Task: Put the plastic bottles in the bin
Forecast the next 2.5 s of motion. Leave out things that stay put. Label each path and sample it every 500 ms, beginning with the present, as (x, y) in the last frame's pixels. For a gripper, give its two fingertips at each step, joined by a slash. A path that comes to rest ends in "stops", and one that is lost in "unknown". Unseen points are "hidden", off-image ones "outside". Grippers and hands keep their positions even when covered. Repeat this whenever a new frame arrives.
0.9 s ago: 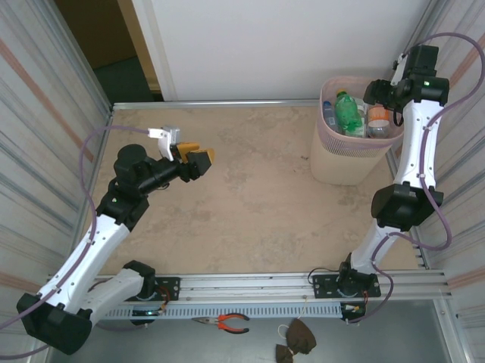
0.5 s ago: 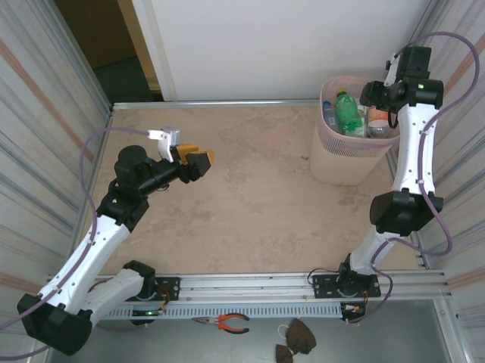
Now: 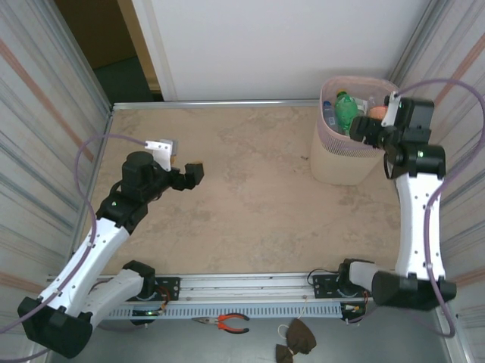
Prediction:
pink and cream plastic bin: (358, 129) (358, 129) (358, 128) (355, 123) (353, 119) (352, 118)
robot's left gripper: (175, 159)/(201, 164) (149, 179)/(177, 179) (144, 186)/(171, 186) (151, 173)/(176, 176) (157, 170)/(181, 174) (157, 170)/(181, 174)
robot's right gripper: (359, 125)/(387, 130) (344, 174)/(373, 180) (334, 185)/(359, 191) (329, 170)/(354, 175) (324, 169)/(349, 172) (324, 169)/(349, 172)

